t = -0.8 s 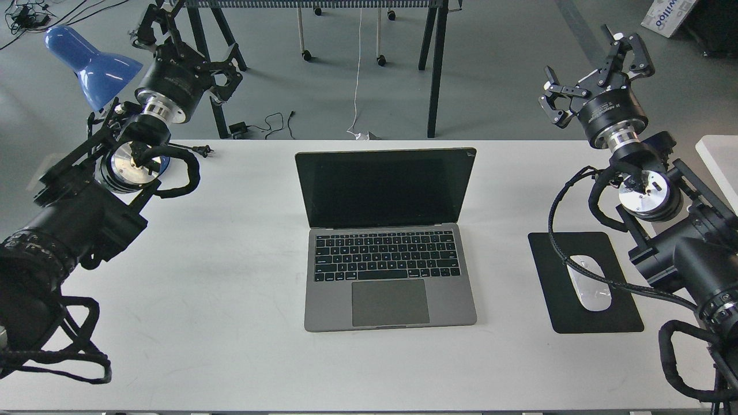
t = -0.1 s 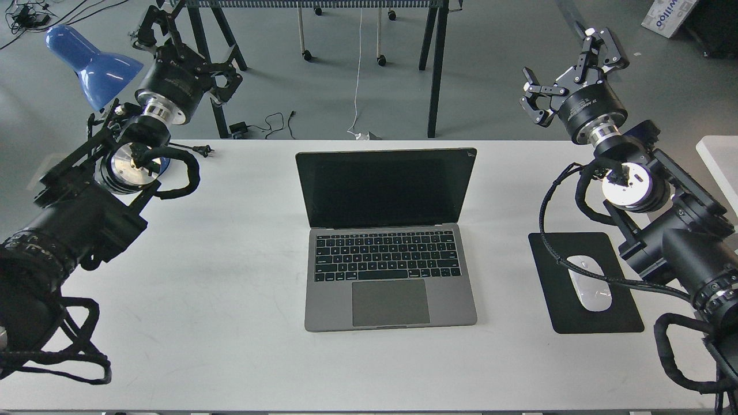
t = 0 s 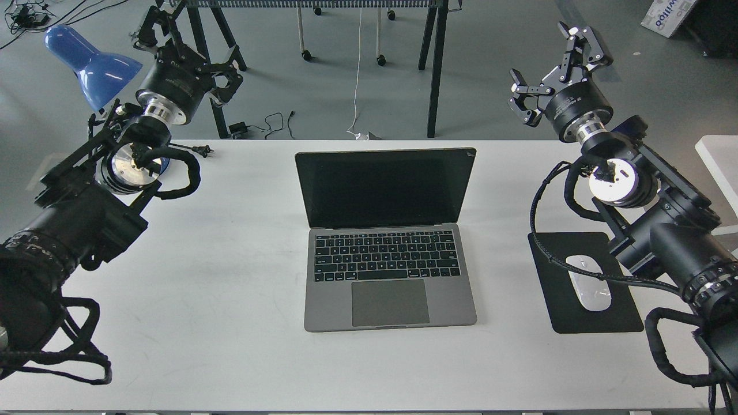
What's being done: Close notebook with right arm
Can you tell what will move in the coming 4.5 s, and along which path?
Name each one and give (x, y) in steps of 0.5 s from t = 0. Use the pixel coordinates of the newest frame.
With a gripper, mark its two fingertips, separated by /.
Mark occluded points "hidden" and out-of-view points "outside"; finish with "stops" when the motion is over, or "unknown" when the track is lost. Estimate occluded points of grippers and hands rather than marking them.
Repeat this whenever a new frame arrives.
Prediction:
gray laptop: (387, 240) (387, 244) (388, 249) (389, 265) (390, 277) stops
robot's right gripper: (561, 24)/(517, 68) (495, 46)/(460, 89) (467, 72)/(437, 116) (461, 106)/(431, 151) (472, 151)/(445, 195) (454, 194)/(433, 239) (457, 226)/(442, 268) (450, 237)/(437, 279) (464, 191)/(446, 234) (563, 44)/(516, 90)

